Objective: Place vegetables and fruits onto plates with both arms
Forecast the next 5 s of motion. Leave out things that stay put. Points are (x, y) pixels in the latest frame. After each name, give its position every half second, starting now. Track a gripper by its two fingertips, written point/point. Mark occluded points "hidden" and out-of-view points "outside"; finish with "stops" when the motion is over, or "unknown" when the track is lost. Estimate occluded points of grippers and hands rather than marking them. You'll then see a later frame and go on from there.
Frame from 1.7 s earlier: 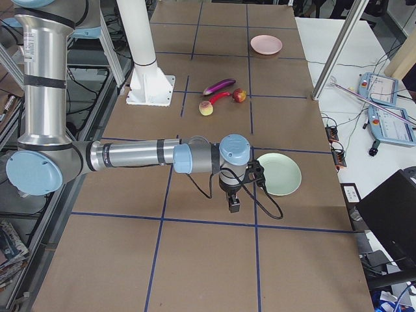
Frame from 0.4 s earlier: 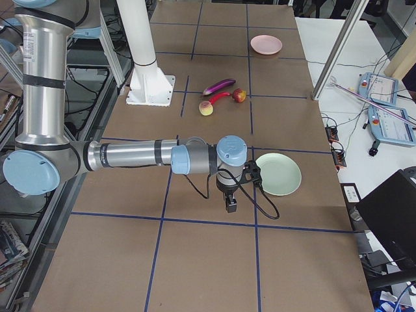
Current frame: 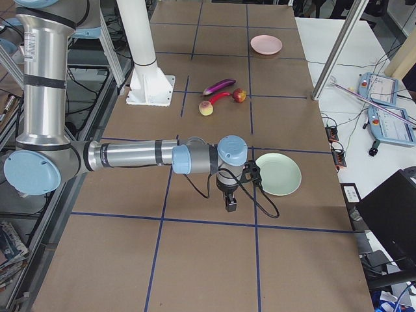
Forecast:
yellow-pink peach: (206, 108) (206, 108) (206, 108) (206, 108) (206, 108) (206, 108) (206, 108) (212, 111) (227, 116) (243, 123) (273, 157)
robot's left gripper: outside outside outside outside outside outside outside outside outside (223, 0)/(222, 4) (224, 27)/(225, 32)
robot's right gripper: (223, 186)/(228, 207) (222, 184)/(228, 205) (227, 160)/(230, 179) (221, 125)/(219, 141) (208, 98)/(204, 112) (207, 92)/(203, 102) (207, 100)/(204, 108) (207, 104)/(204, 112) (213, 107)/(211, 114) (244, 119)/(245, 126) (273, 152)/(278, 161)

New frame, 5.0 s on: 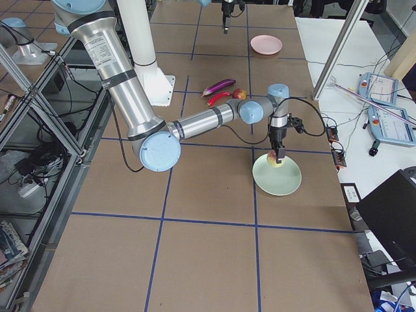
yellow-pink peach: (276, 159) (274, 163) (273, 166) (272, 169) (274, 166) (275, 163) stops
red-yellow pomegranate: (239, 96) (239, 96) (239, 96) (239, 96) (239, 96) (239, 96) (239, 96) (239, 96) (239, 96) (240, 96) (257, 109)
purple eggplant: (219, 86) (219, 86) (219, 86) (220, 84) (236, 66) (251, 47) (257, 42) (261, 41) stops
robot's left gripper: (223, 30)/(224, 35) (217, 63)/(221, 70) (221, 76)/(227, 83) (222, 81)/(227, 88) (231, 78)/(234, 81) (252, 48)/(254, 50) (267, 31)/(269, 33) (270, 28)/(274, 32) (270, 25)/(276, 32) (266, 35)/(273, 41) (244, 61)/(253, 65)
robot's right gripper: (274, 154)/(278, 164) (276, 166)/(282, 179) (273, 149)/(279, 164) (270, 135)/(274, 151) (252, 109)/(252, 124) (240, 90)/(237, 103) (236, 85)/(232, 97) (237, 87)/(233, 99) (240, 90)/(236, 100) (241, 91)/(237, 101) (256, 99)/(253, 109)

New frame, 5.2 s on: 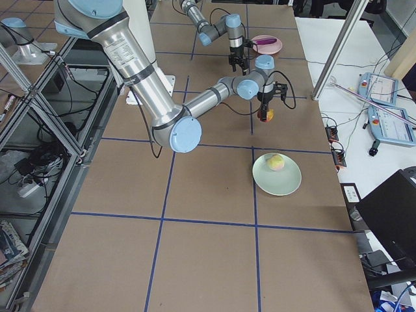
red-yellow pomegranate: (265, 114) (272, 137) (280, 159) (286, 179) (281, 181) (277, 183) (277, 184) (278, 185) stops
red chili pepper: hidden hidden hidden (220, 96) (240, 74) (260, 52) (269, 42) stops
robot's left gripper: (235, 71)/(244, 74) (220, 84)/(229, 89) (218, 92)/(228, 98) (216, 95)/(225, 100) (232, 88)/(234, 89) (259, 54)/(262, 55) (273, 36)/(275, 37) (274, 34)/(276, 35) (268, 29)/(274, 34) (237, 16)/(240, 20) (222, 7)/(220, 13)
robot's right gripper: (265, 108)/(263, 119) (286, 144)/(288, 156) (288, 166)/(292, 178) (284, 173)/(288, 186) (284, 169)/(288, 184) (281, 159)/(284, 176) (264, 147)/(267, 165) (235, 142)/(237, 161) (225, 143)/(226, 162) (222, 158)/(225, 178) (222, 178)/(226, 199)

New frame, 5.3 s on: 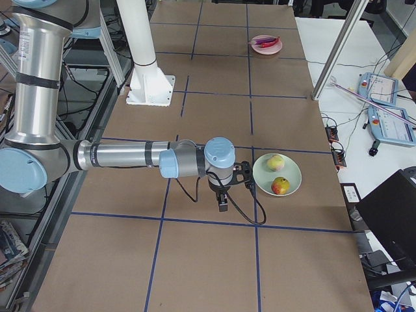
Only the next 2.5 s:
robot's right gripper: (218, 185)/(222, 207) (213, 190)/(216, 212) (207, 187)/(210, 208) stops

